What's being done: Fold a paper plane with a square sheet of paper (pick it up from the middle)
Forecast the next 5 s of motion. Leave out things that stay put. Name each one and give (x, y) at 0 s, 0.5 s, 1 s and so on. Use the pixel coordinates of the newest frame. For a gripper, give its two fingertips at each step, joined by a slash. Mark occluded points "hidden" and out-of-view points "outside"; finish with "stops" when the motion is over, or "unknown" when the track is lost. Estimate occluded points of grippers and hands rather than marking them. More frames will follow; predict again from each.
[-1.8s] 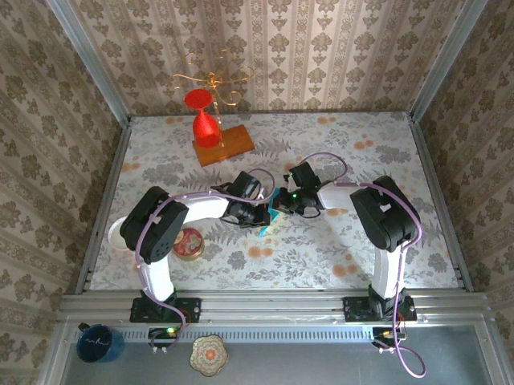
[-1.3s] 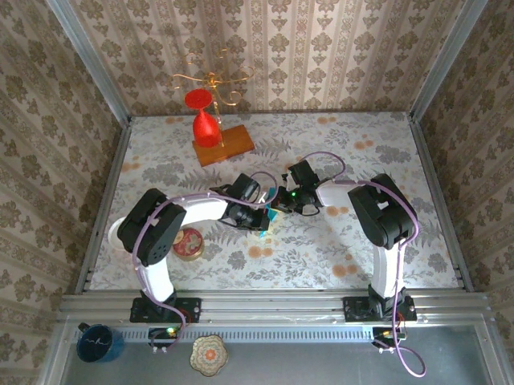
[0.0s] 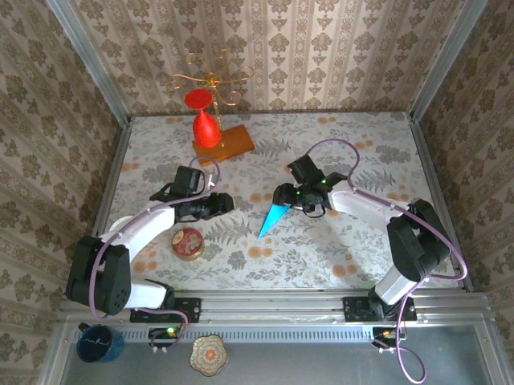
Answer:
blue paper plane: (278, 209) (278, 209) (278, 209) (278, 212) (267, 206) (264, 209) (269, 213) stops
robot's left gripper: (224, 210)/(234, 206) (209, 210)/(229, 204) (210, 212)/(230, 206) (210, 212)/(230, 206) (216, 207)/(234, 198) (233, 216)/(249, 210) (250, 218)/(259, 214) (258, 211)/(259, 211) (252, 213)/(252, 213) stops
robot's right gripper: (278, 199)/(294, 203) (267, 204)/(284, 208) (279, 206)/(291, 209) (288, 211)/(291, 212) (274, 192)/(275, 192) (275, 211)/(275, 211) (280, 210)/(280, 210) (281, 209)/(281, 209) (288, 210)/(288, 210) (289, 210)/(296, 214) (270, 223)/(281, 225)

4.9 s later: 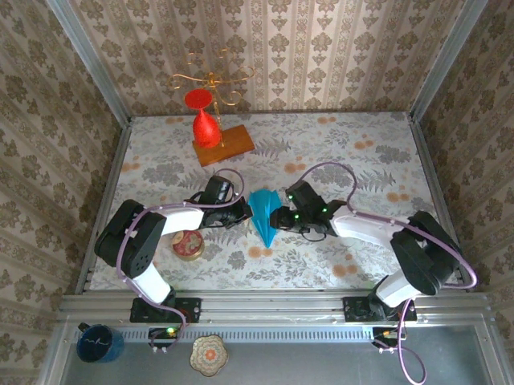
blue paper plane: (265, 213) (265, 214) (264, 215) (264, 215) (269, 214) (276, 199) (281, 186) (279, 184) (277, 183) (281, 181) (284, 180)
robot's left gripper: (252, 214)/(252, 214) (253, 215)/(253, 215) (252, 215)/(253, 214) (252, 215)/(254, 214) (241, 215)/(249, 211) (218, 218)/(232, 211) (209, 221)/(230, 211) (207, 221)/(230, 210) (206, 220)/(230, 210) (205, 208)/(229, 198) (177, 199)/(203, 188)
robot's right gripper: (274, 220)/(285, 222) (257, 224)/(269, 225) (261, 226)/(272, 225) (264, 224)/(273, 224) (271, 220)/(274, 219) (283, 197)/(284, 197) (284, 190)/(288, 190) (282, 192)/(290, 191) (282, 190)/(291, 189) (282, 189)/(295, 188) (309, 164)/(330, 167)

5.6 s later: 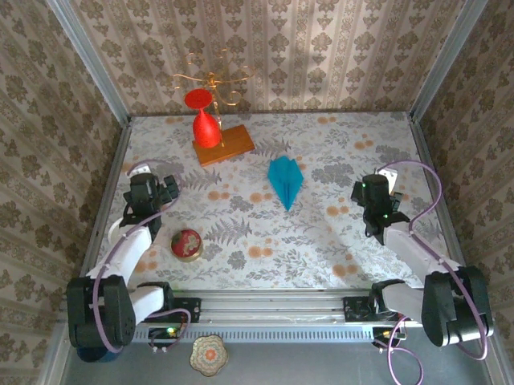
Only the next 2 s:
robot's left gripper: (138, 190)/(166, 180) (148, 189)/(176, 185) (157, 183)/(184, 183) stops
robot's right gripper: (366, 185)/(392, 193) (357, 177)/(383, 181) (346, 176)/(373, 177) stops

